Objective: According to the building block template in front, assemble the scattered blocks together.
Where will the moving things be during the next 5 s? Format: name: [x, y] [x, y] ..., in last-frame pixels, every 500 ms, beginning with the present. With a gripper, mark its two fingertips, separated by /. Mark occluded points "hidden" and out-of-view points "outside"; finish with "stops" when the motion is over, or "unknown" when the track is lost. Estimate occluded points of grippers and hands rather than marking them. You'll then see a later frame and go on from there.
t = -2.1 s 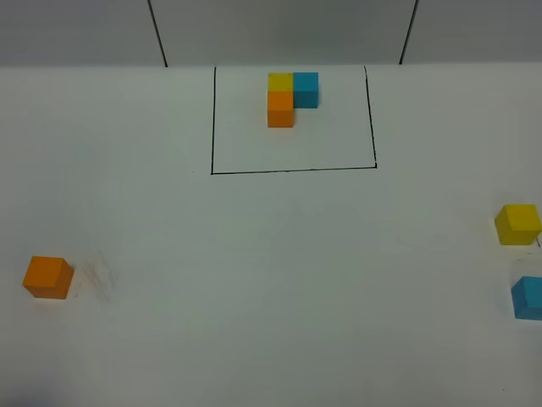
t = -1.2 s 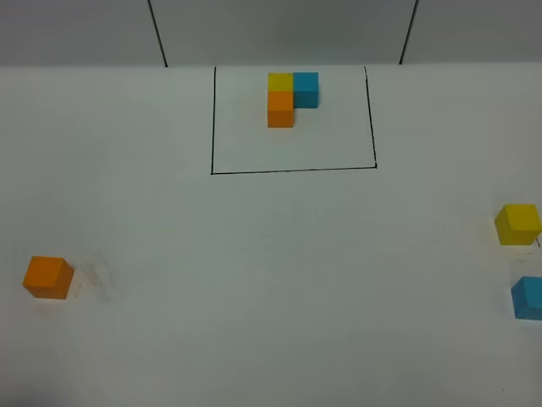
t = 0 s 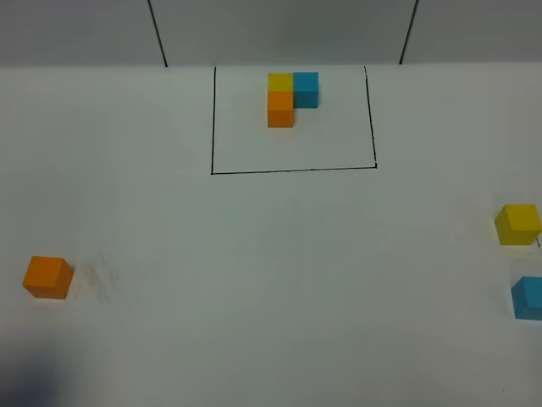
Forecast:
orange block: [48, 277] [48, 277] [48, 277] [48, 277] [48, 277] [48, 277] [48, 277] [37, 272] [33, 263] [44, 263] [63, 263]
left gripper: outside [15, 259]/[1, 282] [43, 255]/[28, 277] [71, 254]/[55, 274] [81, 263]/[66, 282] [88, 266]/[71, 285] [89, 266]/[64, 283] [77, 260]/[50, 275] [63, 273]/[40, 250] [64, 286]/[49, 246] [74, 285]/[67, 244]

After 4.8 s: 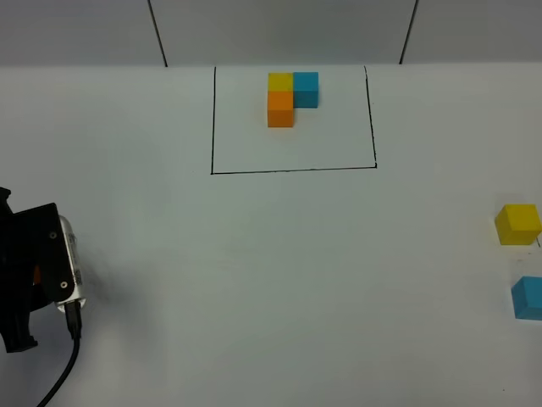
orange block: [53, 265] [74, 261] [86, 246] [111, 235] [144, 220] [181, 206] [213, 217] [225, 227] [221, 232] [225, 220] [232, 225]
left gripper: [64, 288]/[56, 246] [84, 282]/[78, 241] [95, 266]/[86, 226] [119, 257]/[108, 215] [151, 242]/[140, 200] [187, 228]/[178, 185] [219, 238]/[210, 197] [232, 244]/[225, 208] [225, 251]/[226, 213] [231, 239]/[229, 202] [237, 242]/[233, 207]

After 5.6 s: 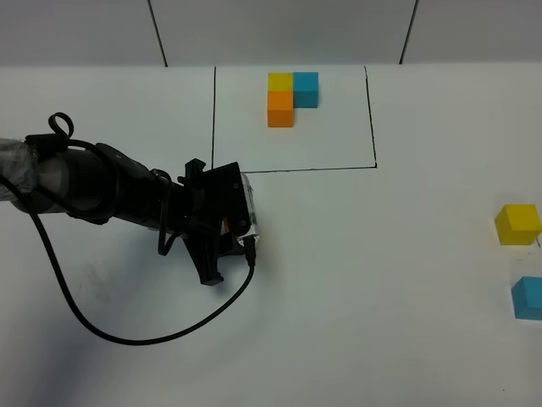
left gripper: [246, 247]/[238, 213] [249, 249]/[240, 215] [250, 250]/[241, 215] [251, 251]/[241, 212] [253, 250]/[240, 204] [249, 236]/[239, 193] [245, 220]/[236, 182] [254, 216]/[235, 189] [254, 197]/[234, 199] [216, 185]/[199, 203] [119, 178]/[107, 198]

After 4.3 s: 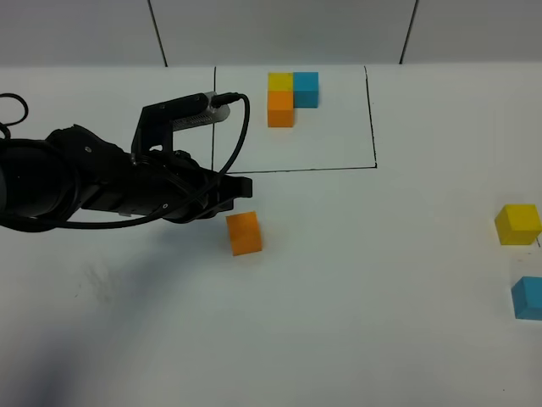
left gripper: [251, 187]/[232, 204] [154, 181]/[140, 200] [60, 193]/[50, 214] outside outside outside outside outside outside outside outside

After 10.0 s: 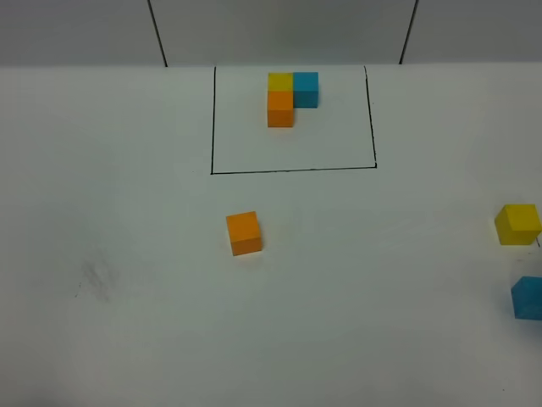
yellow block: [517, 224] [517, 224] [517, 224] [517, 224] [517, 224] [515, 225] [513, 225] hidden hidden hidden [465, 175]
right gripper: outside outside [480, 219]/[497, 234] [478, 222]/[495, 237] [474, 226]/[491, 240] [469, 230]/[485, 244] [464, 229]/[495, 239] [470, 204]/[505, 213] [444, 186]/[485, 194] [419, 176]/[465, 184] [411, 178]/[455, 190]

